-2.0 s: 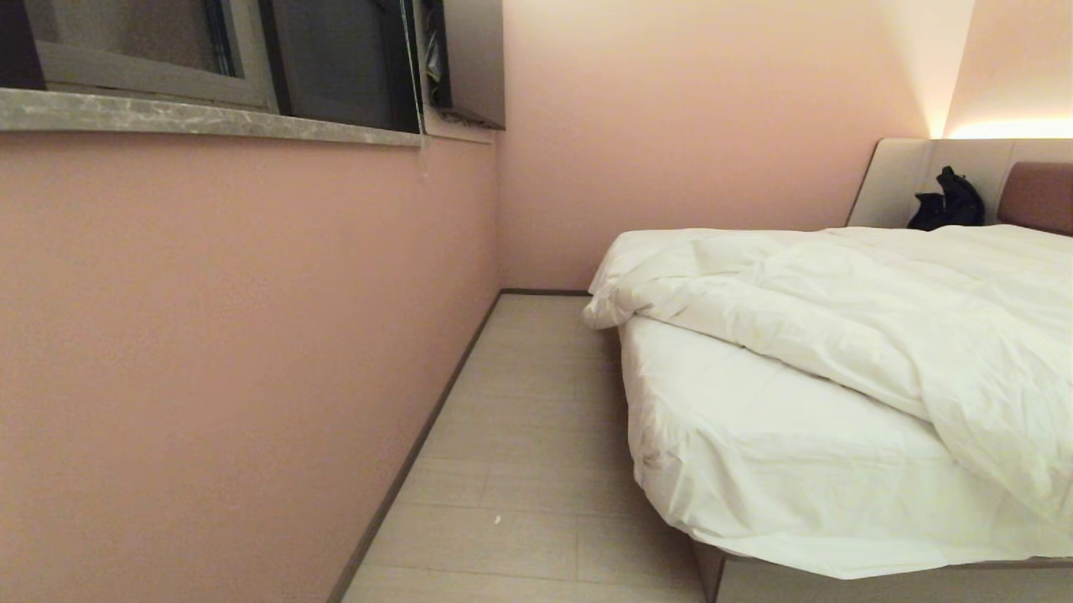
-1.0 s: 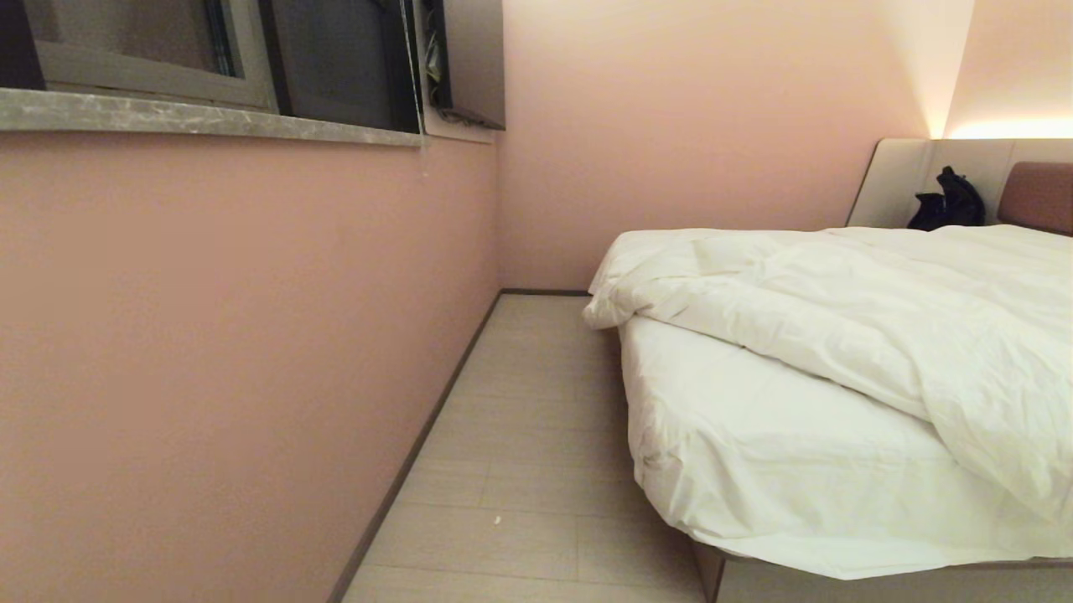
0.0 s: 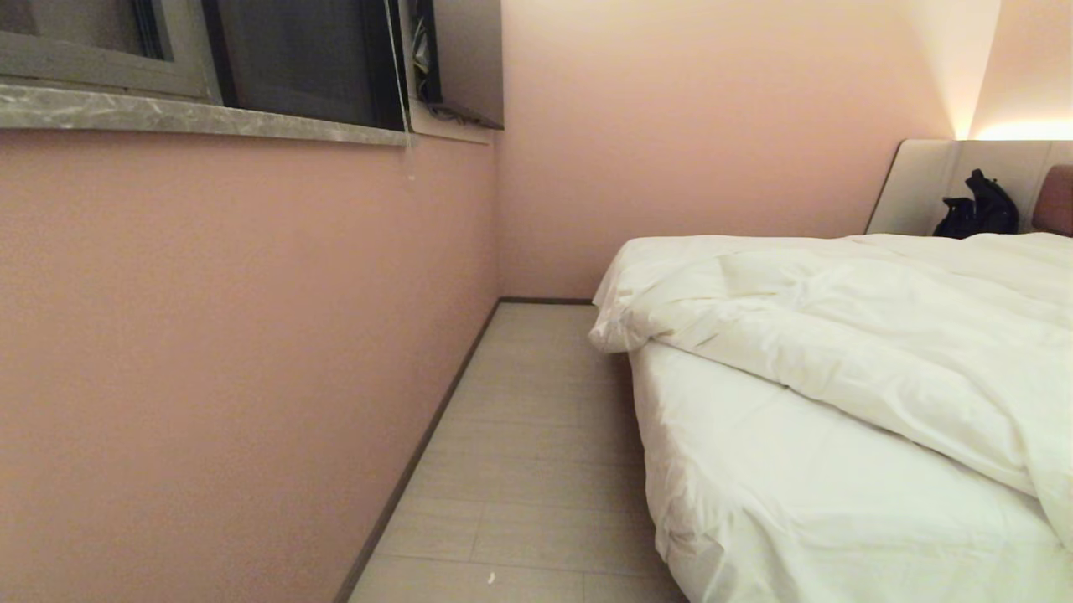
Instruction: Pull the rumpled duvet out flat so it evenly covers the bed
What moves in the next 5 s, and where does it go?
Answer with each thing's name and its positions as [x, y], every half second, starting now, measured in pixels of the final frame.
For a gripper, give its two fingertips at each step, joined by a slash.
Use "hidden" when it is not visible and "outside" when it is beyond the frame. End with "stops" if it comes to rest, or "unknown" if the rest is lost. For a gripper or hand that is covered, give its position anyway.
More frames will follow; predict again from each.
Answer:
white duvet: [892, 347] [894, 348] [895, 348] [894, 347] [892, 347] [889, 347] [883, 355] [868, 369] [850, 379] [831, 388] [812, 397]

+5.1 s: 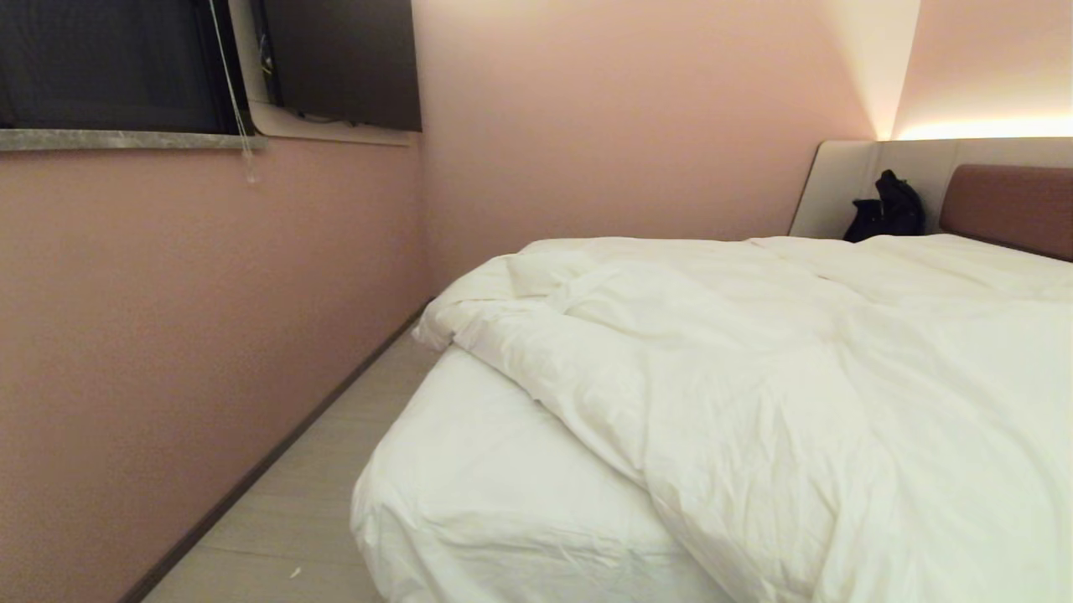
white duvet: [810, 399] [782, 403] [768, 406] stops
robot's left gripper: outside outside outside outside outside outside [141, 340]/[143, 338] [358, 312]/[359, 311] [470, 347]/[472, 347] [509, 375]/[511, 375] [528, 378]/[529, 378]

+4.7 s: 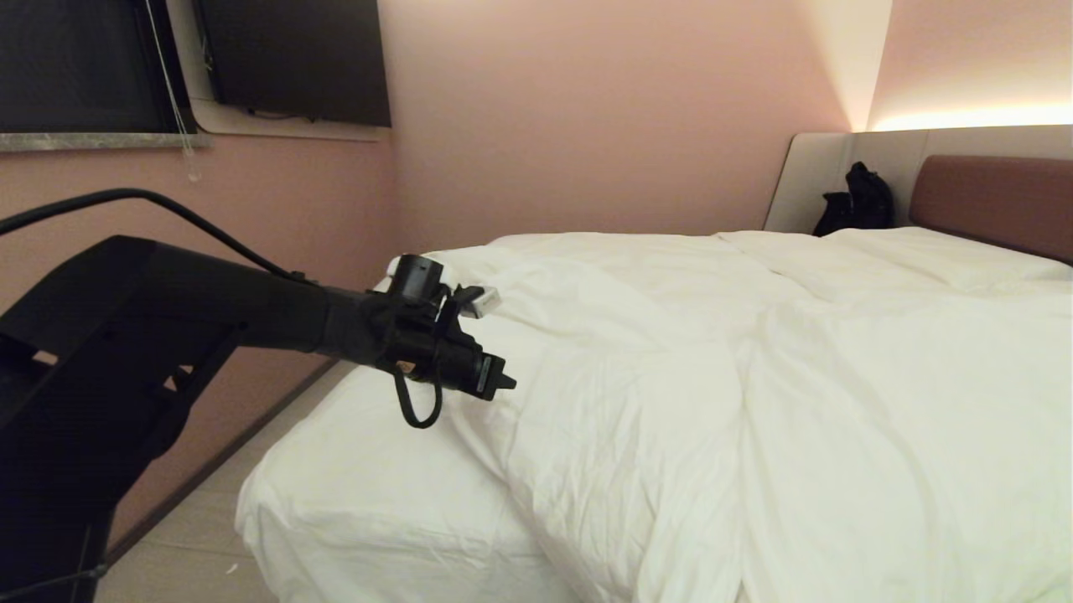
white duvet: [759, 407] [759, 407] [759, 407] [759, 407] [759, 407] [759, 407] [759, 407] [759, 408] [755, 410] [748, 413] [739, 417]
robot's left gripper: [513, 382]/[515, 382] [529, 375]/[531, 375] [515, 366]/[544, 377] [514, 361]/[555, 382] [526, 361]/[570, 386] [553, 376]/[594, 409] [563, 394]/[602, 430] [571, 404]/[590, 421] [574, 421]/[575, 423] [548, 441]/[549, 442] [470, 494]/[472, 496]

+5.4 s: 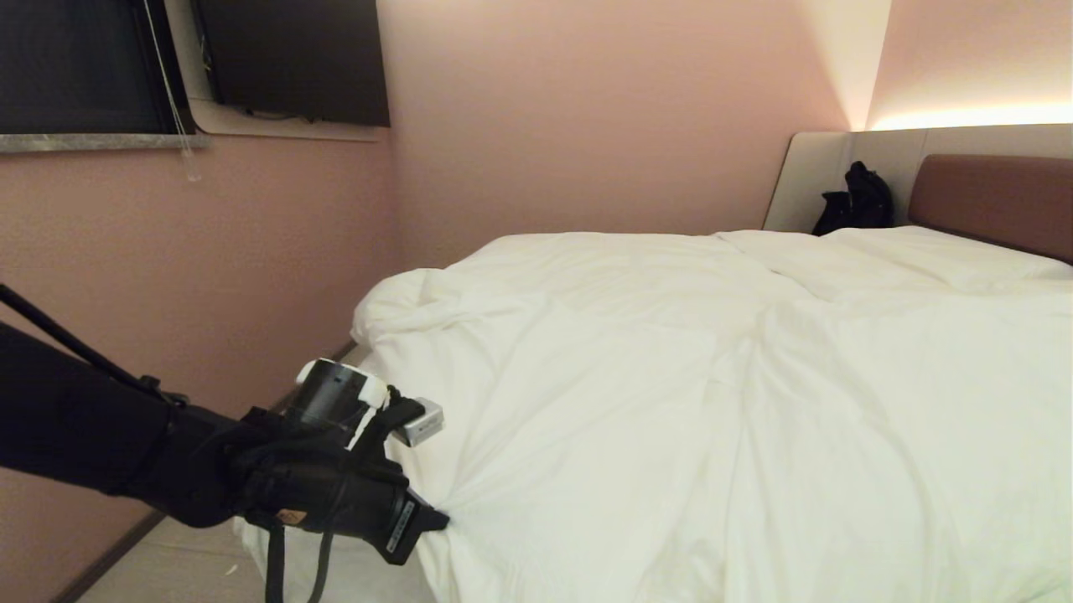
robot's left gripper: [442, 523]/[444, 524] [427, 519]/[453, 543] [423, 443]/[469, 481] [429, 337]/[486, 373] [479, 289]/[520, 313] [522, 301]/[524, 302] [537, 346]/[539, 347] [529, 353]/[557, 371] [526, 368]/[565, 394] [526, 394]/[565, 423] [545, 415]/[546, 416]

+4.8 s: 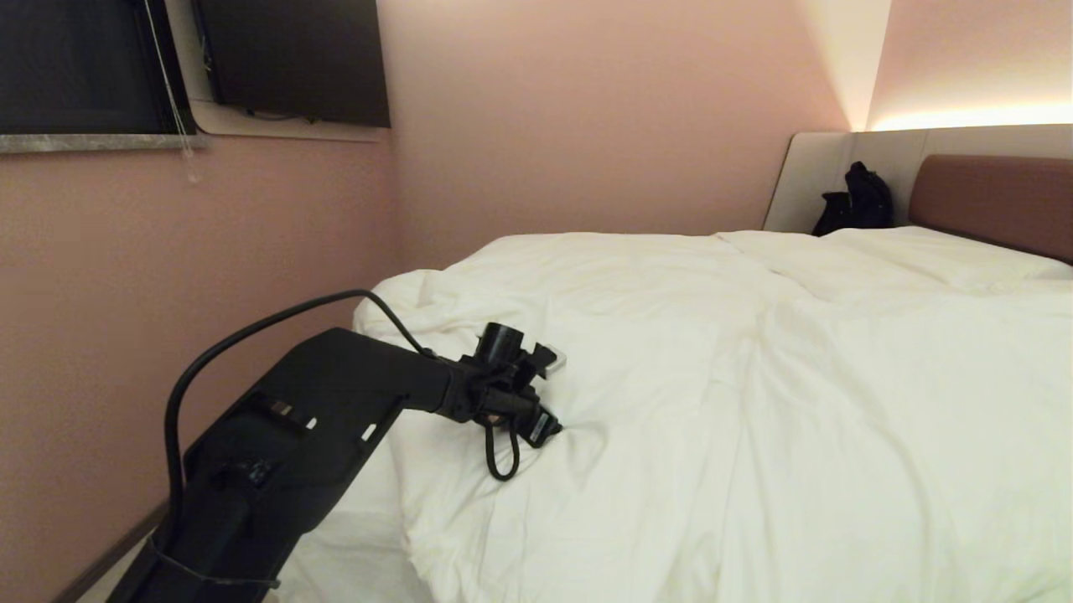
white duvet: [731, 420] [731, 420] [731, 420] [731, 420] [722, 422] [679, 431] stops
robot's left gripper: [533, 406]/[555, 425] [545, 414]/[546, 415] [535, 412]/[536, 413] [509, 408]/[510, 409] [370, 408]/[372, 409] [208, 421]/[210, 422] [89, 465]/[92, 465] [98, 479]/[101, 479] [160, 373]/[190, 372] [333, 282]/[375, 267] [395, 322]/[439, 293]

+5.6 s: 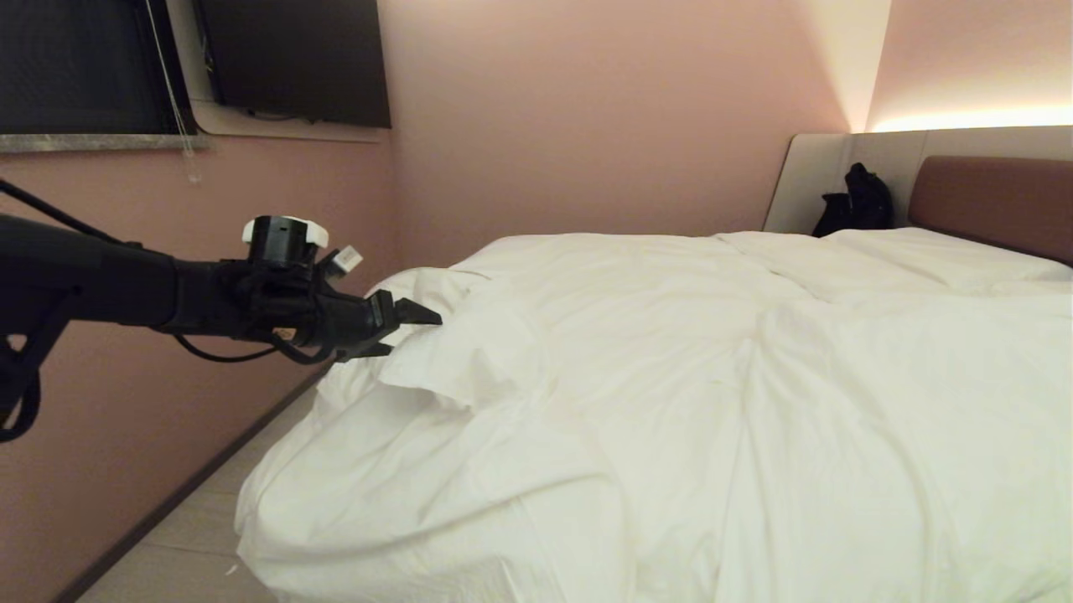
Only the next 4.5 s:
white duvet: [682, 432] [682, 432] [682, 432] [682, 432] [682, 432] [682, 432] [673, 429] [613, 423] [579, 435] [573, 446]
robot's left gripper: [391, 347]/[438, 317] [409, 351]/[456, 322] [440, 355]/[489, 328] [445, 361]/[494, 336] [460, 357]/[477, 348] [462, 350]/[465, 348] [373, 342]/[377, 339] [138, 348]/[142, 345] [29, 409]/[36, 405] outside

